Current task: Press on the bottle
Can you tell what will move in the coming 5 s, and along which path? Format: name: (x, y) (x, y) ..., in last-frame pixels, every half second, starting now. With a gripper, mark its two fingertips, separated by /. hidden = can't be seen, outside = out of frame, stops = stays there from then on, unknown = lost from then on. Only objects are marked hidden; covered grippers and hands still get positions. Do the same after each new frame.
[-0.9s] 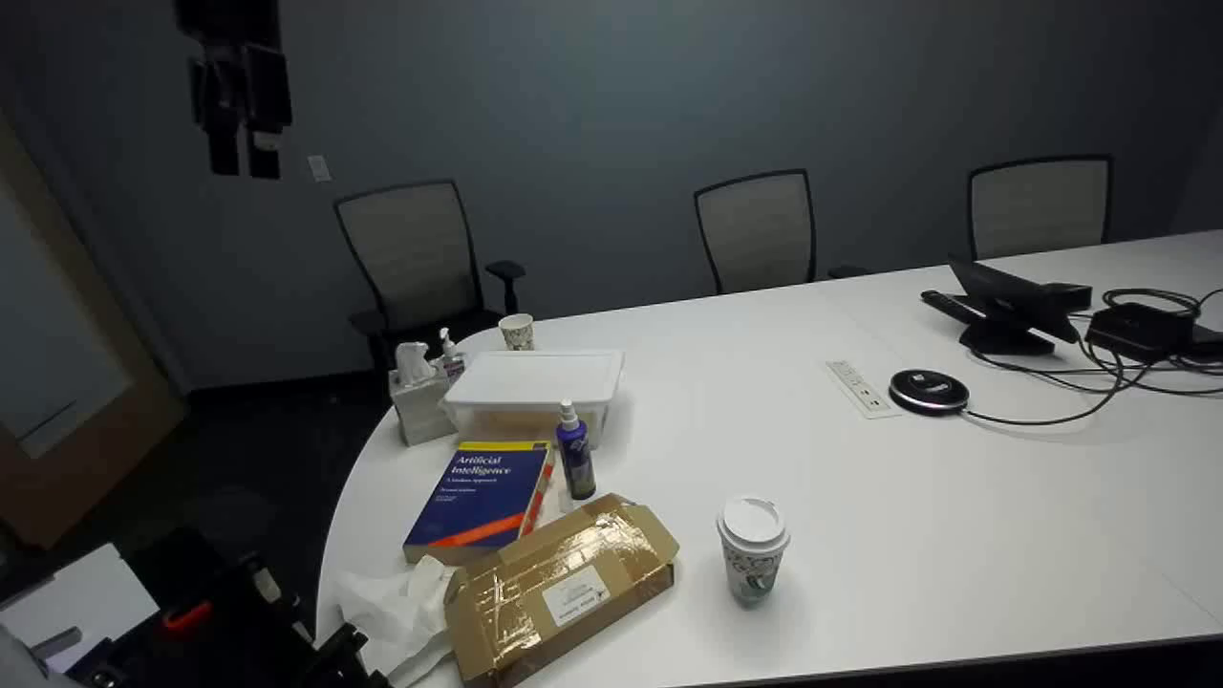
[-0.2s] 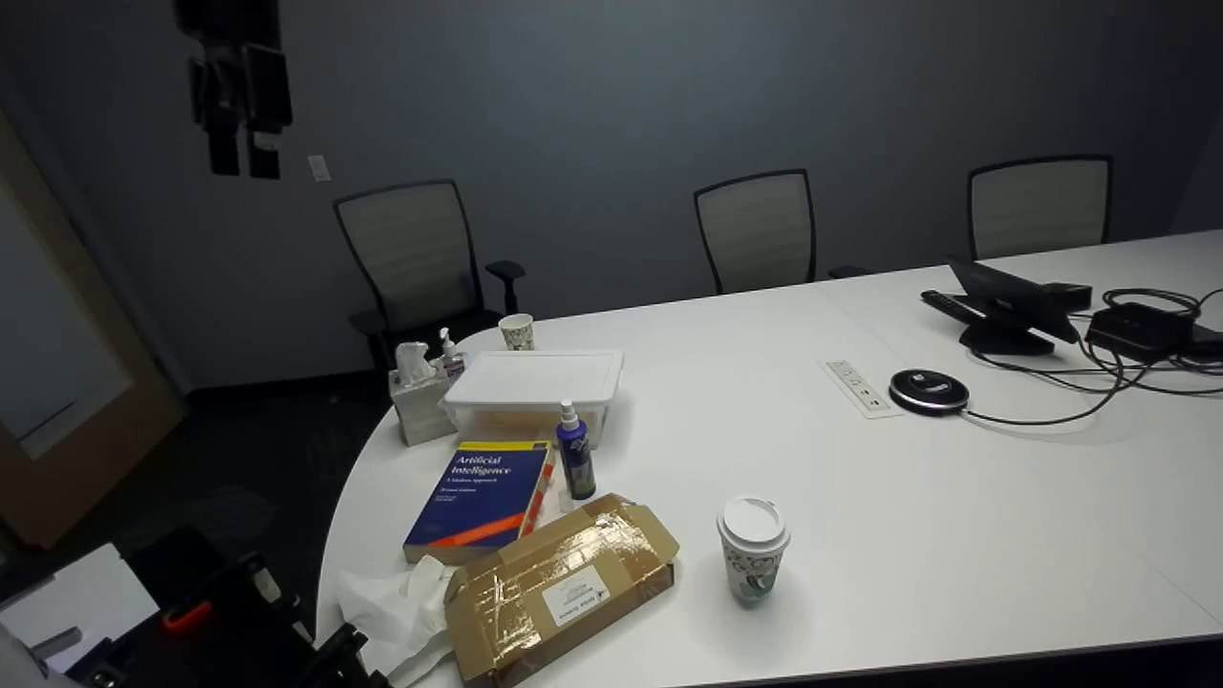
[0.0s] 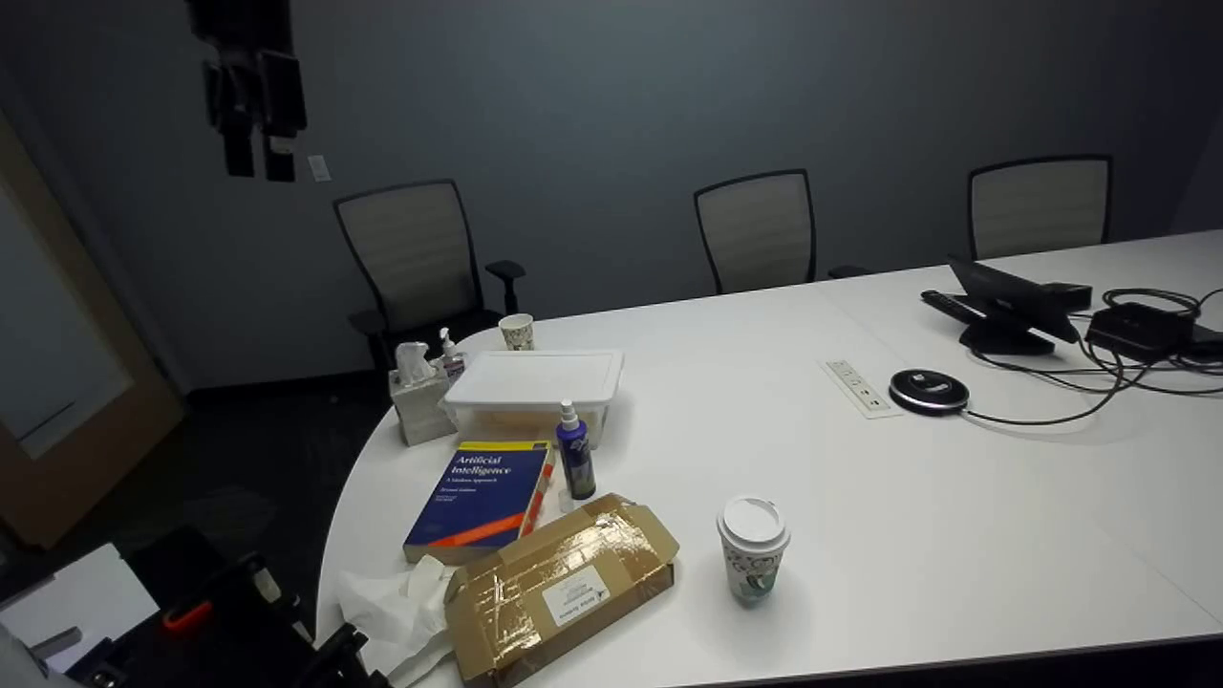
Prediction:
gripper: (285, 180)/(246, 175) (372, 204)/(344, 182) (464, 239)/(448, 213) (501, 270)/(494, 243) (532, 304)/(528, 275) (547, 331)/(546, 315) (563, 340)/(563, 340) (567, 357)/(567, 357) (563, 375)/(563, 374) (561, 393)/(561, 392) (562, 401)/(562, 400)

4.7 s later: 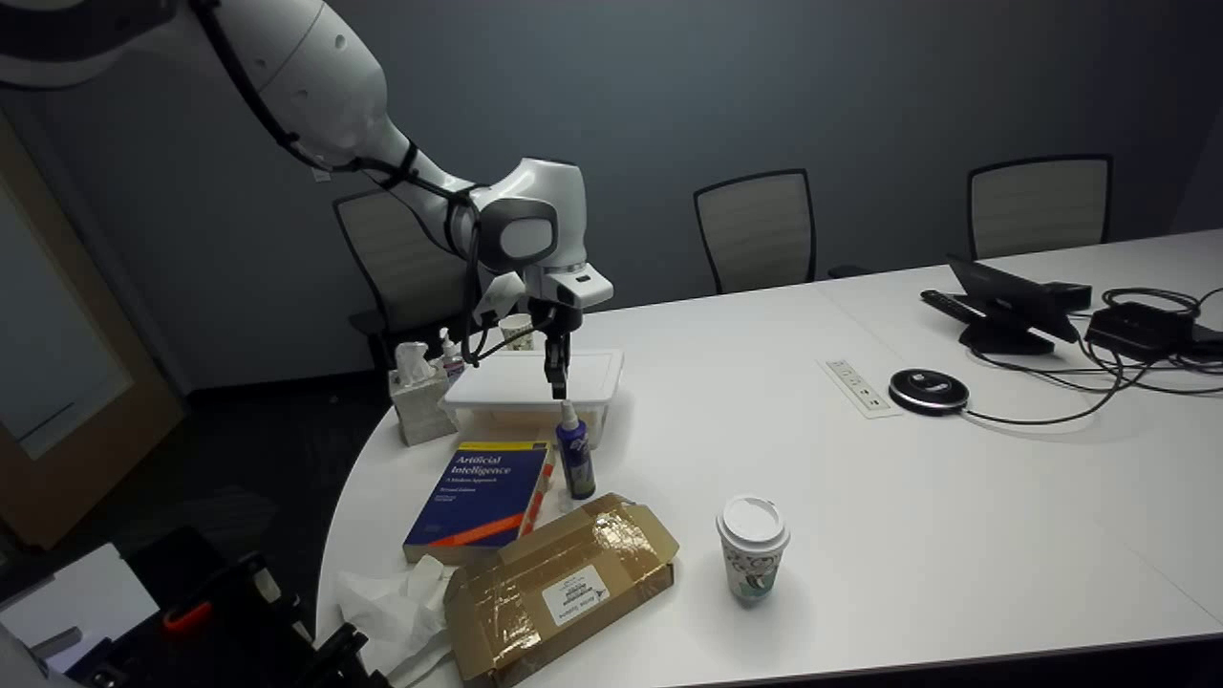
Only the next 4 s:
gripper: (561, 397)/(561, 396) (563, 403)/(563, 403) (563, 402)/(563, 402) (563, 403)/(563, 403) (560, 408)/(560, 408) (557, 409)/(557, 408) (569, 390)/(569, 390) (565, 351)/(566, 347) (540, 302)/(548, 281)

